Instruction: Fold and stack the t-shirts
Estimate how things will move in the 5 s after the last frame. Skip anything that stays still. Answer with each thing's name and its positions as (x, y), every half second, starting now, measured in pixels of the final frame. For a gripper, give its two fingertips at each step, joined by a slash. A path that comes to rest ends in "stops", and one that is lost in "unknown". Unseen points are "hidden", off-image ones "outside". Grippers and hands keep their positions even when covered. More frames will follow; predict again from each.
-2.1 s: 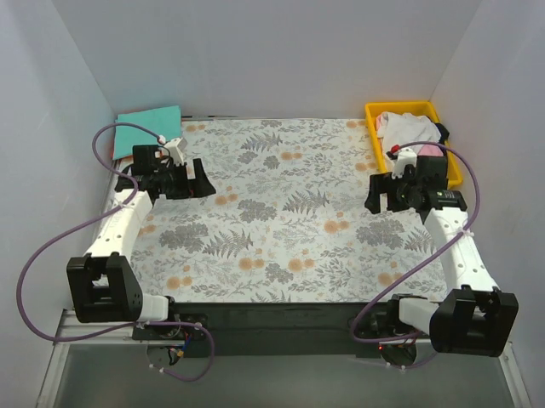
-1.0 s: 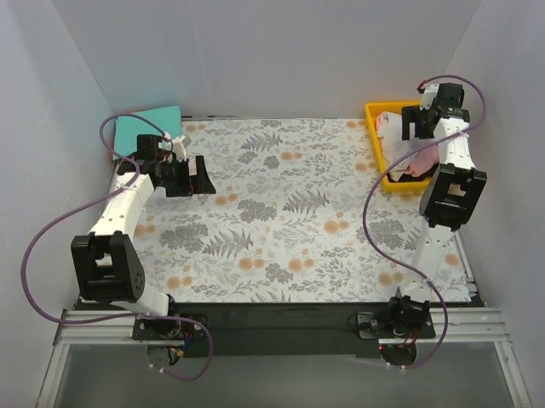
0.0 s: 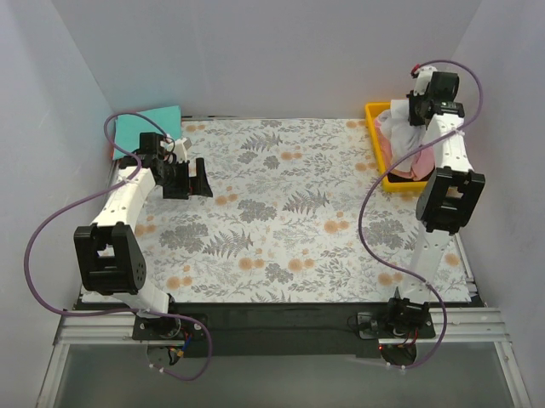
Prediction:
white t-shirt: (404, 134) (382, 104) (323, 166) (288, 218) (288, 218) (288, 218) (288, 218) (292, 216) (306, 204) stops
robot's left gripper: (189, 197)/(213, 194) (196, 183)/(218, 180) (180, 151)/(200, 149) (194, 191)/(213, 195) (211, 219)/(228, 223) (210, 212)/(229, 216) (212, 207)/(232, 210) (211, 207)/(231, 210) (205, 197)/(224, 199) (221, 205)/(226, 208) (223, 205)/(230, 213)
robot's right gripper: (414, 118)/(414, 118) (423, 74)/(423, 74) (337, 134)/(357, 117) (333, 211)/(346, 201) (308, 219)/(317, 207) (302, 216)/(311, 206) (301, 218)/(305, 212) (317, 185)/(317, 185) (374, 154)/(374, 154) (371, 158)/(371, 158) (370, 159)/(370, 159)

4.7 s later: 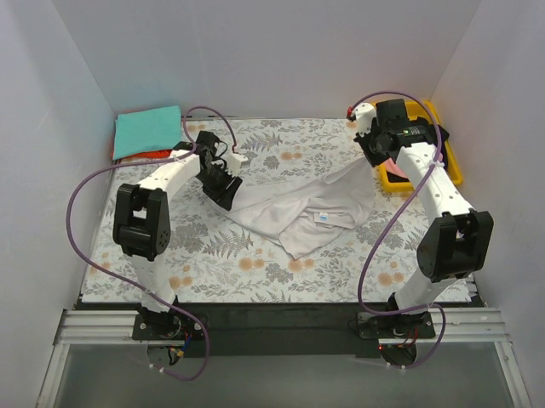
white t-shirt: (306, 206) (306, 206) (292, 190) (275, 170) (297, 152) (285, 98) (282, 84) (268, 135) (274, 155) (271, 116) (260, 136)
robot's left gripper: (223, 203)/(230, 209) (223, 205)/(229, 212) (223, 199)/(224, 200) (177, 128)/(178, 128) (170, 98)/(172, 99) (185, 49)/(187, 49) (148, 12)/(150, 13) (192, 151)/(193, 151) (192, 164)/(193, 164) (135, 82)/(137, 83) (123, 46)/(125, 47)
robot's right gripper: (371, 158)/(371, 158) (369, 161)/(369, 161) (371, 162)/(371, 162) (390, 119)/(390, 119) (422, 73)/(422, 73) (406, 30)/(406, 30) outside (367, 139)/(367, 139) (367, 151)/(367, 151) (431, 45)/(431, 45) (449, 15)/(449, 15)

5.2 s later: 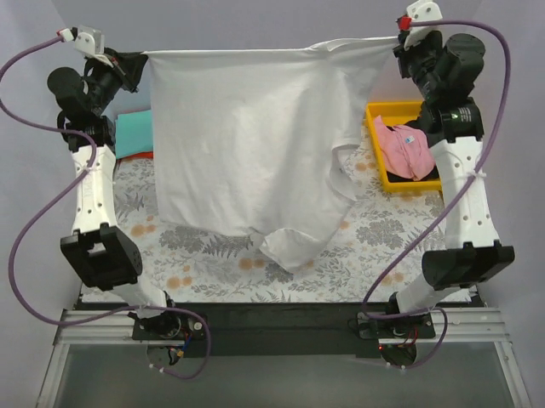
white t-shirt: (255, 145) (260, 60) (267, 132) (272, 177) (271, 185) (269, 178) stops
robot's left gripper: (142, 52)/(144, 53) (136, 11)/(138, 12) (187, 158)/(188, 159) (195, 214)/(195, 215) (194, 238)/(194, 239) (187, 204)/(187, 205) (183, 196)/(184, 196) (183, 193)/(184, 194) (184, 195)/(185, 196) (169, 188)/(182, 191) (175, 212)/(188, 211)
robot's right gripper: (404, 36)/(404, 36) outside (371, 158)/(371, 158) (353, 207)/(353, 207) (362, 236)/(362, 236) (347, 195)/(347, 195) (340, 178)/(340, 178) (336, 168)/(336, 168) (333, 169)/(333, 169) (350, 168)/(357, 159) (341, 207)/(349, 202)

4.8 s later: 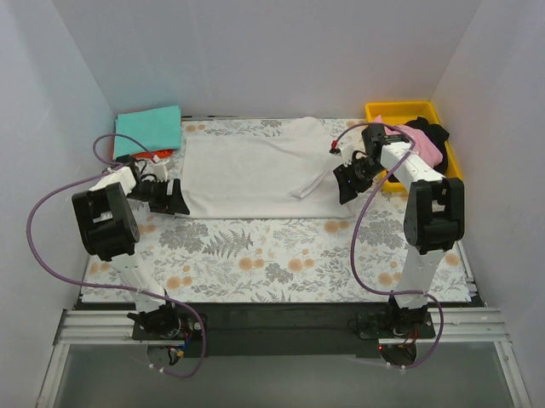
white t-shirt: (267, 174) (266, 176) (267, 186) (271, 202) stops
robot's left gripper: (176, 213)/(189, 212) (179, 213)/(185, 212) (182, 237)/(183, 237) (173, 227)/(182, 229) (172, 188)/(183, 191) (172, 183)/(184, 185) (163, 155)/(184, 159) (178, 144)/(194, 146) (184, 149)/(202, 151) (183, 148)/(201, 150) (184, 153)/(200, 155)
robot's right gripper: (341, 202)/(349, 196) (346, 214)/(348, 212) (358, 238)/(358, 238) (357, 232)/(362, 228) (328, 235)/(328, 235) (311, 210)/(311, 210) (320, 172)/(323, 170) (332, 145)/(339, 142) (330, 155)/(338, 152) (326, 154)/(333, 150) (325, 153)/(325, 153)

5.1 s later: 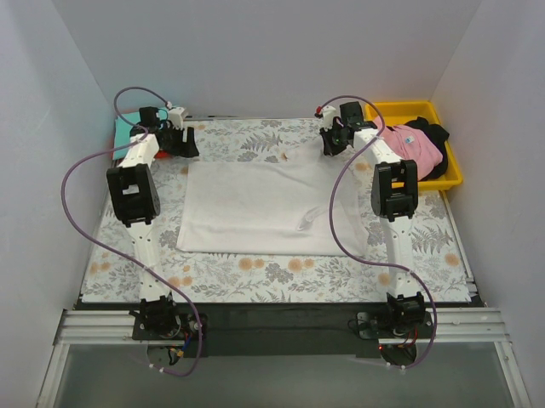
white t-shirt: (272, 206) (272, 206) (272, 206) (272, 205) (272, 204) (271, 207) (271, 215) (271, 220) stops
robot's left gripper: (185, 151)/(199, 154) (193, 156)/(203, 160) (195, 159)/(201, 162) (197, 164)/(198, 164) (195, 157)/(196, 157) (188, 160)/(188, 161) (188, 174)/(189, 175) (187, 180)/(188, 181) (186, 190)/(189, 196) (207, 179)/(214, 187) (269, 183)/(275, 185)
robot's right gripper: (324, 153)/(324, 153) (324, 153)/(324, 153) (325, 152)/(325, 152) (325, 151)/(325, 151) (330, 138)/(330, 138) (335, 156)/(335, 156) (339, 183)/(339, 183) (337, 207)/(337, 207) (335, 219)/(336, 218) (333, 207)/(333, 207) (311, 222)/(311, 222)

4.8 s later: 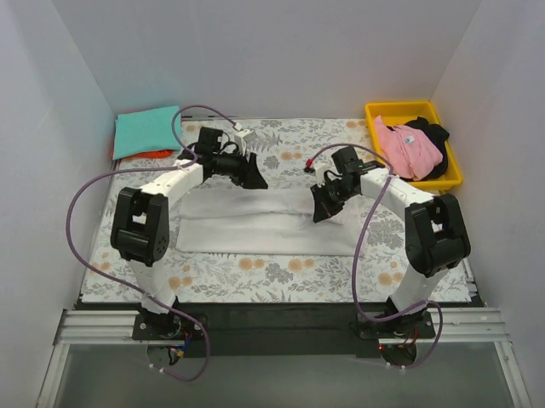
robot's left gripper: (261, 182)/(268, 186) (273, 192)/(280, 191) (282, 195)/(288, 195) (286, 202)/(292, 201) (294, 200)/(295, 200) (295, 208)/(295, 208) (295, 214)/(295, 215) (293, 213)/(293, 213) (293, 210)/(294, 211) (291, 209)/(294, 211) (279, 191)/(285, 194)
robot's right gripper: (314, 220)/(314, 220) (306, 226)/(306, 226) (303, 222)/(303, 222) (298, 220)/(298, 220) (299, 223)/(299, 223) (298, 213)/(299, 213) (324, 187)/(326, 185) (328, 194)/(334, 192) (330, 200)/(334, 199) (332, 206)/(332, 206) (325, 240)/(325, 240)

